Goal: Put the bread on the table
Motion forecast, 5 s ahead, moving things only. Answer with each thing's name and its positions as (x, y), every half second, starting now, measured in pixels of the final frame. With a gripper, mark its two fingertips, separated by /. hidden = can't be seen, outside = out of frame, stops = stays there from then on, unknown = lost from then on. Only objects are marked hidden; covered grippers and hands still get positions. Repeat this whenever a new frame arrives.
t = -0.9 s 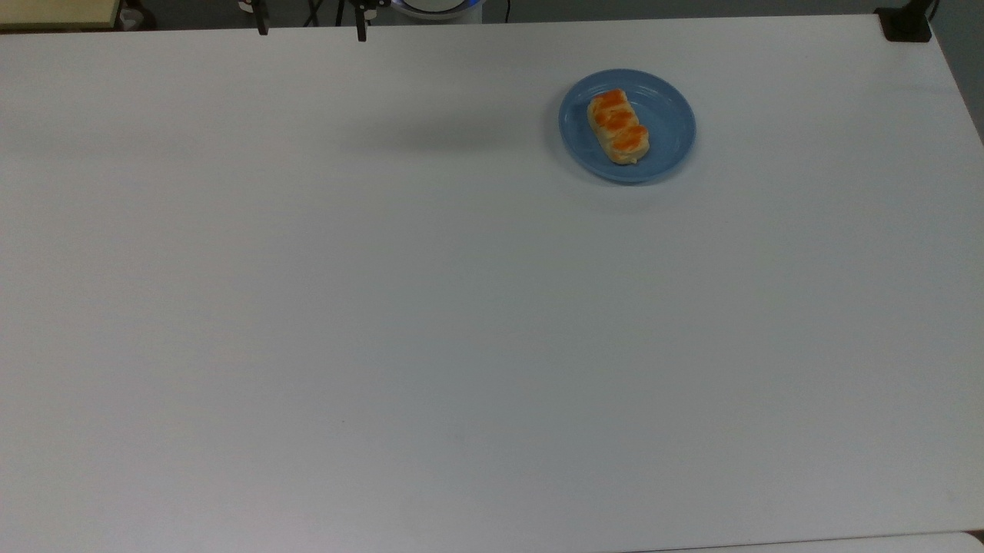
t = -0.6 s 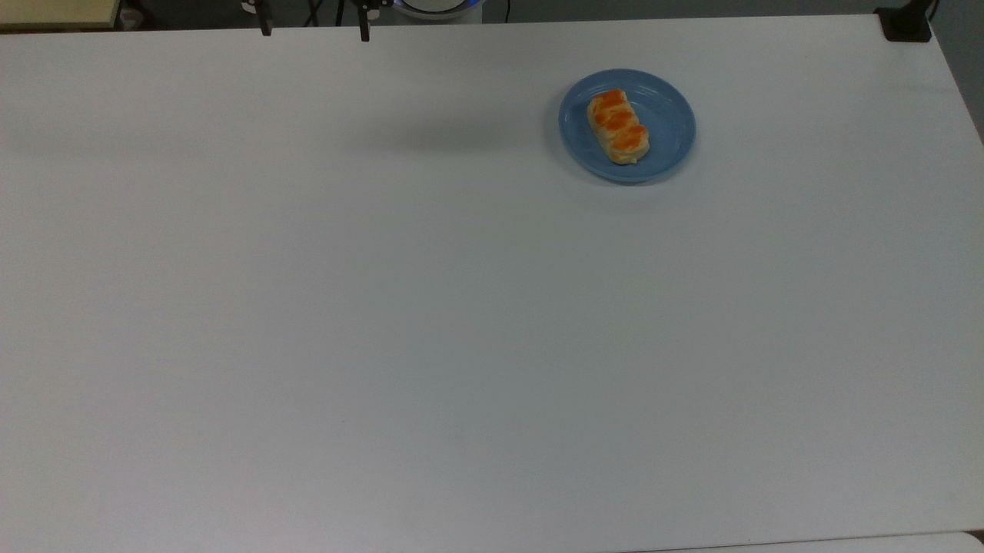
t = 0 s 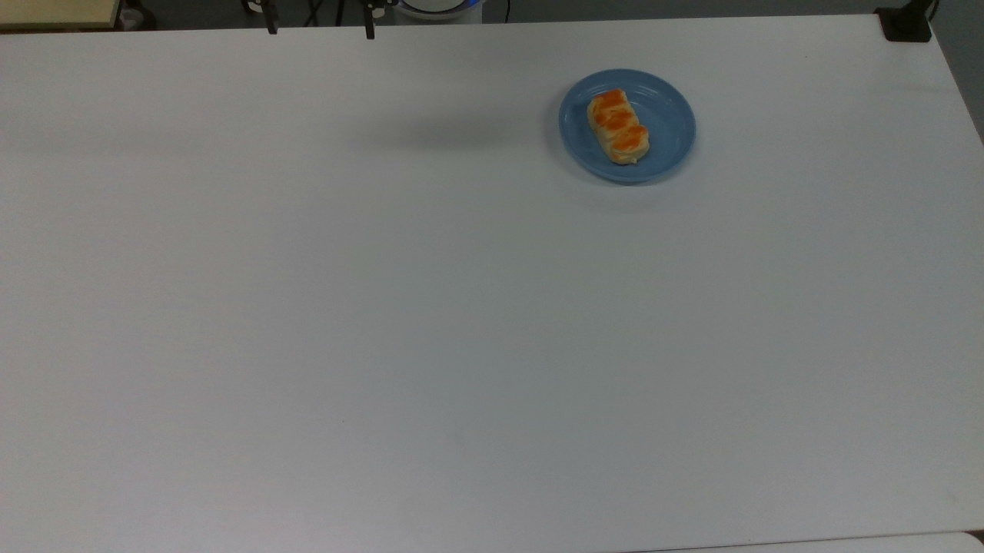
black two-finger gripper: (272, 32)/(371, 37) (279, 34)/(376, 37) (277, 34)/(374, 32) (278, 37)/(374, 29) outside (404, 32)/(492, 11) (519, 74)/(590, 48) (574, 102)/(640, 77) (600, 117)/(663, 96) (594, 127)/(646, 110) (594, 130)/(626, 117)

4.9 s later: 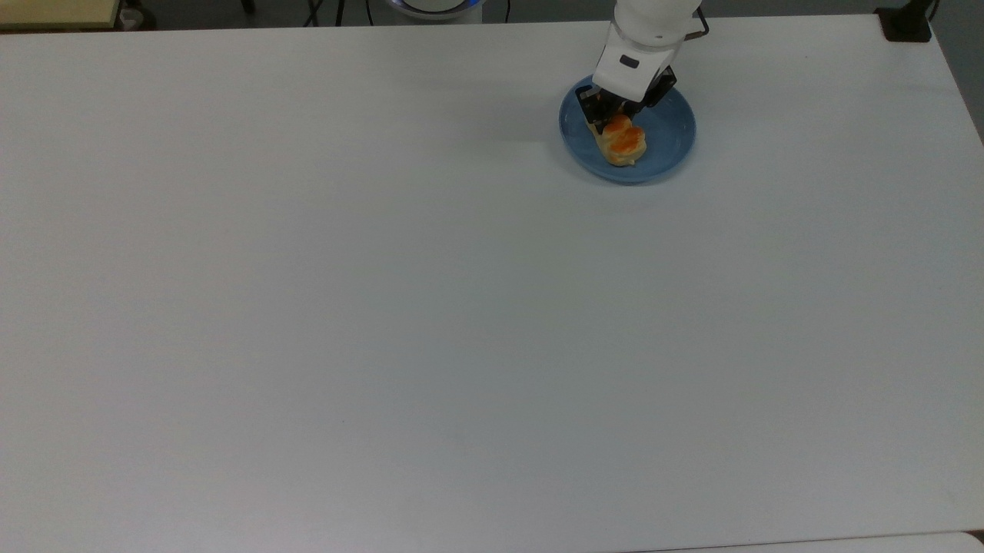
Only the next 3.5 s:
golden bread roll: (615, 129) (588, 131) (460, 157) (408, 221) (398, 256) stops
black two-finger gripper: (600, 131)/(630, 118) (571, 129)/(604, 117) (443, 149)/(477, 144) (392, 212)/(427, 210) (368, 251)/(420, 250) (331, 213)/(407, 218) (288, 88)/(379, 100) outside

